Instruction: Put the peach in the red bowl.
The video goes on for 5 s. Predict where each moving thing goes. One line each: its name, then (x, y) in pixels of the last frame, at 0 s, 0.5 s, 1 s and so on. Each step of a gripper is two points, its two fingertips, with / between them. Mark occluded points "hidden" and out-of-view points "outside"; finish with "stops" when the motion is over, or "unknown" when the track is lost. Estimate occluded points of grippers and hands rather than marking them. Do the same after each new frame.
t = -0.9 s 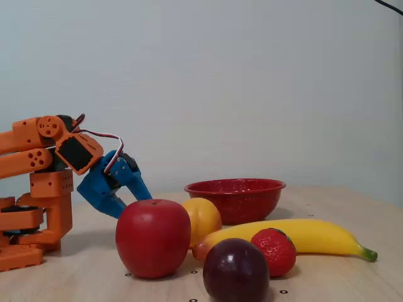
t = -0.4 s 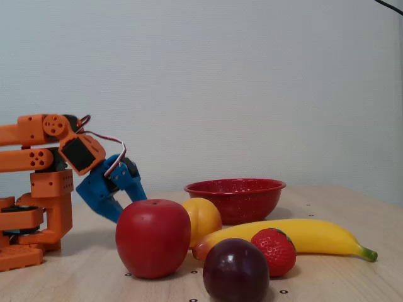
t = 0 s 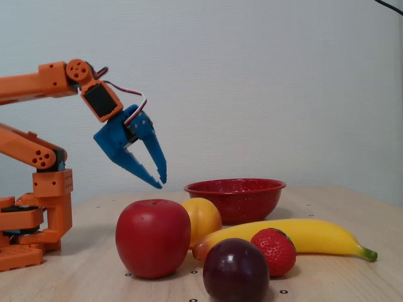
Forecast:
yellow-orange peach: (196, 223) (196, 223) (196, 223) (196, 223) (196, 223) (196, 223) (195, 223) (207, 148) (218, 111) (228, 131) (238, 151)
blue robot gripper: (161, 187)/(164, 182) (155, 170)/(186, 165) (152, 191)/(215, 189) (171, 213)/(237, 213) (166, 220)/(231, 221) (164, 232)/(227, 233) (166, 234)/(224, 236) (186, 164)/(232, 148) (202, 130)/(240, 103) (213, 149)/(249, 124) (223, 168)/(258, 145)

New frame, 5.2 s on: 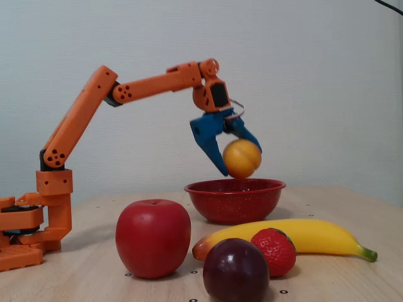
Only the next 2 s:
yellow-orange peach: (242, 159) (243, 186) (235, 196) (232, 196) (240, 196)
blue robot gripper: (227, 176)/(261, 153) (223, 152)/(239, 141) (207, 146)/(212, 141) (174, 198)/(178, 193) (161, 225)/(165, 219)

